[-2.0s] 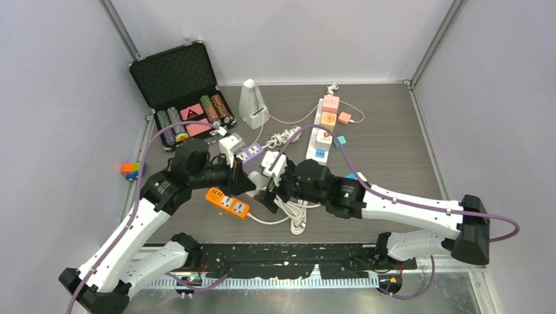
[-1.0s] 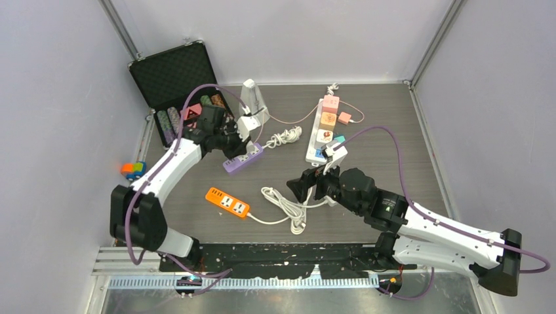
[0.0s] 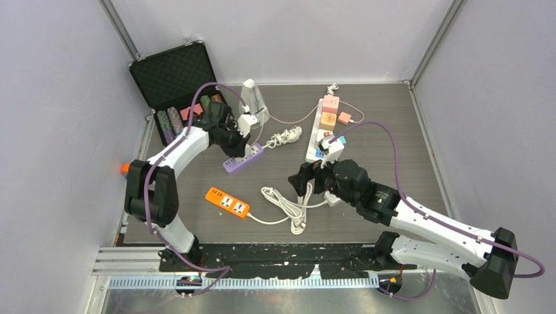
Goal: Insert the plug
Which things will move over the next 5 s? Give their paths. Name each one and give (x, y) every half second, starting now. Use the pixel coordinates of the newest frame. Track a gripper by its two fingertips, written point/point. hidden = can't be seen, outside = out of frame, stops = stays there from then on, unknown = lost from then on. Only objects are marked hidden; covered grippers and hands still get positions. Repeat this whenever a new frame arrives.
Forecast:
robot's left gripper: (243, 153)/(244, 154) (242, 151)/(244, 153) (243, 152)/(244, 153) (243, 154)/(245, 156) (233, 152)/(247, 166) (222, 132)/(243, 146) (198, 130)/(226, 129) (203, 140)/(228, 136) (208, 143)/(232, 138) (209, 146)/(232, 142) (212, 147)/(236, 145)
robot's right gripper: (290, 178)/(312, 168) (290, 178)/(312, 168) (291, 178)/(313, 169) (292, 179)/(314, 170) (293, 179)/(316, 170) (302, 163)/(326, 158) (335, 126)/(359, 131) (334, 141)/(352, 139) (334, 140)/(347, 139) (334, 141)/(346, 140) (339, 135)/(350, 135)

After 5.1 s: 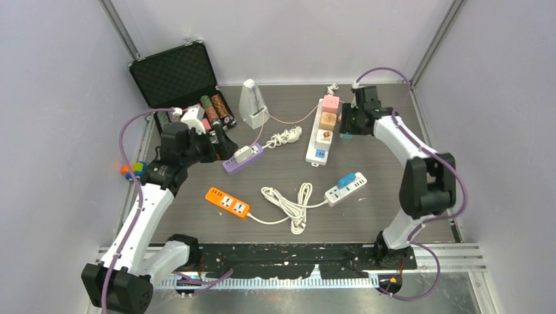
teal plug adapter: (346, 134) (322, 146) (299, 158) (292, 155) (290, 154) (289, 151) (280, 151) hidden hidden (233, 200) (229, 204)
robot's left gripper: (213, 147)/(237, 145) (243, 152)/(265, 159) (272, 159)/(295, 170) (274, 153)/(297, 161) (279, 150)/(297, 157) (290, 153)/(293, 154) (259, 165)/(264, 165) (224, 186)/(228, 182) (220, 205)/(223, 200) (232, 201)/(234, 196) (228, 206)/(230, 201)
robot's right gripper: (341, 131)/(352, 132) (327, 137)/(336, 142) (295, 152)/(299, 161) (291, 150)/(294, 160) (290, 148)/(292, 159) (289, 146)/(291, 157) (293, 150)/(298, 168) (315, 162)/(328, 179) (323, 164)/(339, 181) stops

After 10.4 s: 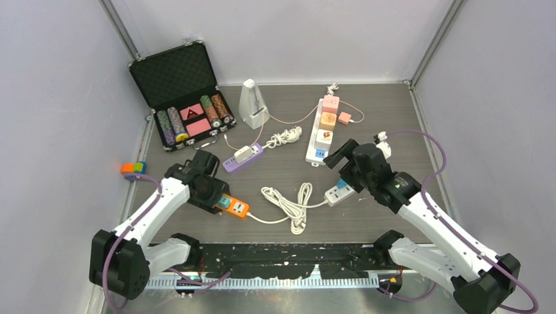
pink charger plug: (345, 118) (345, 118) (345, 118) (345, 118) (345, 118) (357, 111) (341, 119) (317, 146) (293, 173) (286, 183) (284, 185)
thin pink cable: (294, 121) (294, 121) (294, 121) (294, 121) (294, 121) (295, 120) (292, 117) (283, 126) (275, 137) (273, 141) (272, 141)
robot's left gripper: (221, 208)/(227, 195) (213, 209)/(226, 184) (198, 195)/(211, 171) (190, 172)/(206, 154) (190, 170)/(207, 152) (197, 165)/(221, 158) (223, 163)/(244, 168) (252, 158)/(267, 176) (259, 152)/(275, 170) (260, 141)/(271, 169) (277, 156)/(277, 170)
robot's right gripper: (326, 159)/(344, 176) (354, 125)/(373, 142) (358, 118)/(368, 132) (354, 111)/(358, 122) (356, 116)/(357, 119) (368, 106)/(368, 106) (361, 99)/(362, 99) (325, 130)/(326, 130) (294, 159)/(295, 159) (284, 170)/(284, 169) (282, 172)/(282, 171)

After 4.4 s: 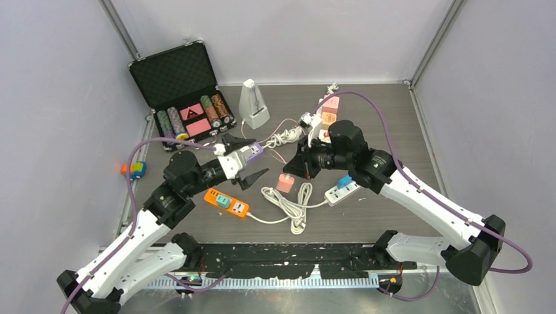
pink charger plug: (286, 183) (284, 186) (283, 183) (273, 178) (268, 174) (268, 173) (259, 185) hidden hidden hidden hidden
thin pink cable: (273, 141) (272, 141) (271, 141) (268, 141) (267, 141) (267, 141) (268, 143) (270, 149) stops
robot's left gripper: (257, 141)/(270, 168) (277, 154)/(278, 169) (279, 157)/(279, 158) (265, 148)/(266, 149) (262, 151)/(262, 152) (260, 154)/(260, 155) (242, 151)/(253, 171) (193, 157)/(222, 171) (177, 161)/(208, 170) (178, 160)/(209, 169) (183, 160)/(214, 168)
robot's right gripper: (284, 169)/(285, 169) (282, 173)/(283, 172) (281, 172)/(281, 171) (274, 180)/(287, 161) (267, 183)/(274, 170) (264, 177)/(269, 168) (255, 180)/(260, 173) (236, 198)/(241, 192) (229, 206)/(233, 199) stops

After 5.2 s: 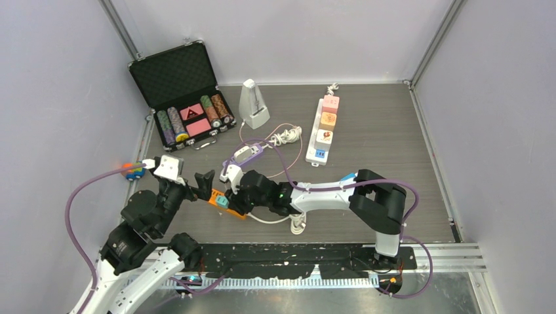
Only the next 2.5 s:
robot's left gripper: (184, 160)/(214, 169) (183, 160)/(213, 168) (182, 160)/(212, 168) (180, 163)/(210, 168) (164, 176)/(192, 175) (155, 185)/(182, 184)
robot's right gripper: (230, 206)/(234, 199) (232, 210)/(236, 203) (232, 211)/(236, 204) (235, 216)/(250, 196) (269, 170)/(294, 151) (410, 151)/(428, 146)

